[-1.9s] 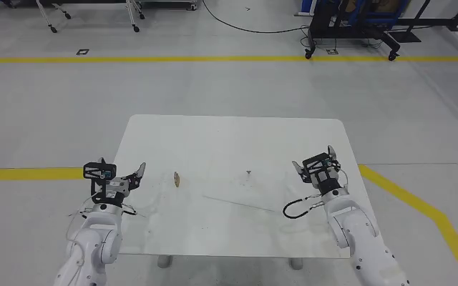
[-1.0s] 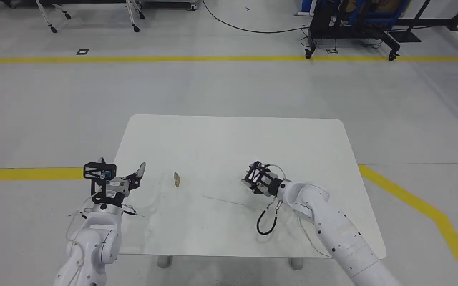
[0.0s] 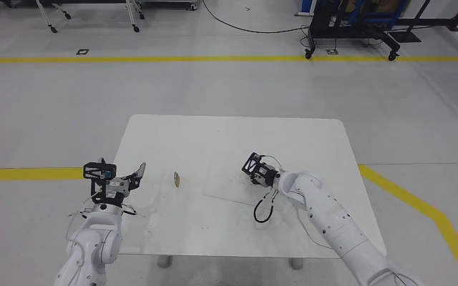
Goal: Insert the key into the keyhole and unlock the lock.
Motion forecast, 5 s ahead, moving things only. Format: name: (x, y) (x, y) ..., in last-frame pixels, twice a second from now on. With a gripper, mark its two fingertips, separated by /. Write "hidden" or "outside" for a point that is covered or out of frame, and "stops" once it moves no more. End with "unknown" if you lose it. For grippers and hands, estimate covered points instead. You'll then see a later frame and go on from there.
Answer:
small silver key: hidden hidden hidden (253, 159) (253, 158) (246, 160) (235, 162) (224, 164) (218, 167) (216, 170) (213, 173)
robot's left gripper: (102, 160)/(148, 164) (102, 160)/(148, 164) (102, 160)/(148, 164) (102, 160)/(148, 164) (102, 160)/(148, 164) (135, 161)/(160, 167) (182, 160)/(173, 164) (207, 168)/(204, 179) (209, 171)/(208, 175) (210, 173)/(209, 176) (211, 174)/(211, 176)
robot's right gripper: (246, 168)/(246, 168) (252, 162)/(252, 162) (256, 162)/(256, 162) (254, 162)/(254, 162) (252, 155)/(252, 155) (249, 155)/(249, 155) (234, 152)/(234, 152) (223, 157)/(223, 157) (217, 163)/(217, 163) (215, 165)/(215, 165) (213, 167)/(213, 167)

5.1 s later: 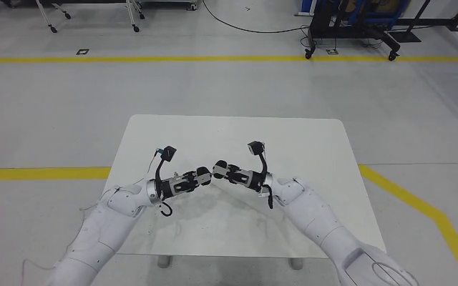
small silver key: (212, 174) (212, 174) (210, 169) (209, 169) (215, 178) (220, 187) (221, 187) (223, 184) (258, 164) (268, 164) (268, 164)
robot's left gripper: (211, 174)/(212, 176) (212, 174)/(212, 174) (209, 170)/(209, 170) (203, 166)/(203, 166) (213, 180)/(213, 180) (219, 187)/(220, 187) (220, 187)/(220, 188) (216, 180)/(220, 186) (182, 150)/(189, 164) (152, 143)/(173, 155) (139, 164)/(171, 189)
robot's right gripper: (213, 167)/(213, 167) (212, 168)/(212, 168) (221, 167)/(219, 162) (223, 169)/(220, 162) (226, 185)/(234, 171) (220, 189)/(224, 182) (222, 186)/(222, 186) (224, 185)/(224, 185) (259, 165)/(259, 165) (270, 164)/(270, 164) (270, 164)/(270, 164)

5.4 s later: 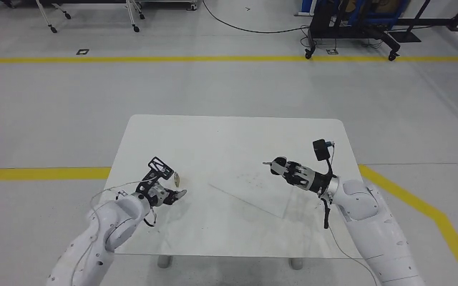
small silver key: (268, 164) (268, 164) (268, 164) (268, 164) (268, 164) (268, 164) (270, 160) (282, 149) (275, 149) (270, 144) (267, 143)
brass padlock: (177, 179) (178, 180) (181, 178) (184, 170) (183, 154) (184, 155) (199, 156) (221, 154) (224, 154) (232, 142) (235, 131)
robot's left gripper: (159, 169)/(189, 194) (173, 174)/(185, 184) (180, 173)/(181, 173) (185, 166)/(186, 166) (183, 148)/(183, 148) (184, 149)/(184, 149) (201, 151)/(202, 151) (223, 149)/(223, 149) (226, 147)/(226, 147) (236, 139)/(236, 139) (237, 133)/(237, 132)
robot's right gripper: (270, 164)/(270, 164) (270, 164)/(270, 164) (270, 164)/(270, 164) (270, 164)/(270, 164) (270, 164)/(270, 164) (270, 164)/(270, 164) (271, 161)/(271, 160) (285, 150)/(285, 150) (280, 151)/(280, 150) (272, 145)/(272, 144) (269, 144)/(269, 143)

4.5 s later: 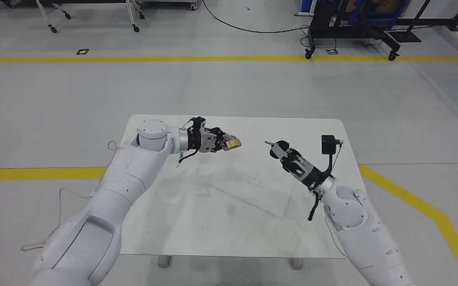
small silver key: (270, 144) (267, 143) (257, 141) (254, 138) (252, 137) (252, 135) (250, 135) (250, 137) (255, 133) (255, 138) (254, 139)
brass padlock: (232, 142) (235, 131) (237, 125) (236, 123) (239, 125) (240, 124) (241, 125) (243, 127) (241, 129) (243, 133) (243, 134)
robot's left gripper: (236, 139)/(236, 139) (237, 133)/(237, 132) (243, 120)/(243, 120) (240, 118)/(240, 117) (243, 120)/(243, 120) (243, 118)/(243, 118) (244, 120)/(244, 120) (245, 121)/(245, 121) (243, 124)/(243, 124) (245, 127)/(245, 127) (245, 128)/(245, 128)
robot's right gripper: (272, 145)/(272, 144) (269, 144)/(269, 143) (259, 140)/(259, 140) (257, 138)/(257, 138) (254, 137)/(254, 137) (253, 135)/(253, 136) (252, 136)/(252, 136) (252, 136)/(252, 136) (259, 131)/(260, 131) (256, 137)/(256, 137) (254, 139)/(254, 139)

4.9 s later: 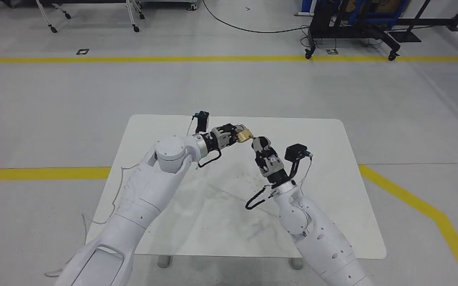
small silver key: (254, 139) (254, 139) (255, 138) (248, 144) (245, 144) (245, 144) (245, 144) (246, 144) (248, 144) (249, 143) (248, 140)
robot's right gripper: (255, 138)/(255, 138) (254, 140)/(254, 139) (253, 141)/(253, 141) (244, 149)/(244, 150) (243, 147)/(243, 148) (244, 148)/(244, 148) (244, 148)/(244, 148) (244, 148)/(244, 148) (245, 147)/(245, 147) (248, 145)/(248, 145) (257, 139)/(253, 154)

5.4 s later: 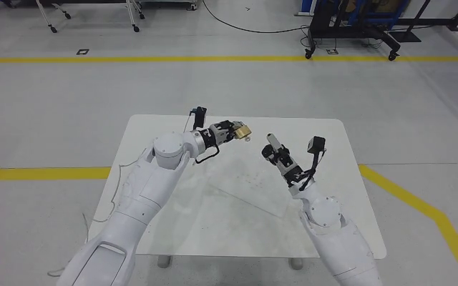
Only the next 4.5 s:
small silver key: (246, 137) (246, 136) (247, 135) (247, 135) (248, 135) (249, 134) (251, 140) (249, 156) (248, 172) (250, 176)
brass padlock: (242, 130) (242, 129) (243, 128) (243, 127) (243, 127) (244, 127) (245, 133) (244, 149) (244, 165) (245, 169)
robot's left gripper: (243, 125)/(243, 124) (243, 120)/(243, 120) (243, 119)/(243, 118) (245, 120)/(245, 120) (245, 120)/(245, 120) (245, 119)/(245, 119) (244, 118)/(245, 118) (245, 120)/(245, 120) (253, 164)/(253, 164) (239, 171)/(265, 171)
robot's right gripper: (270, 135)/(267, 148) (272, 134)/(259, 154) (261, 130)/(245, 151) (253, 132)/(245, 144) (249, 136)/(249, 137) (250, 135)/(250, 135) (254, 135)/(254, 135) (284, 123)/(262, 147) (319, 118)/(286, 143) (319, 118)/(286, 143)

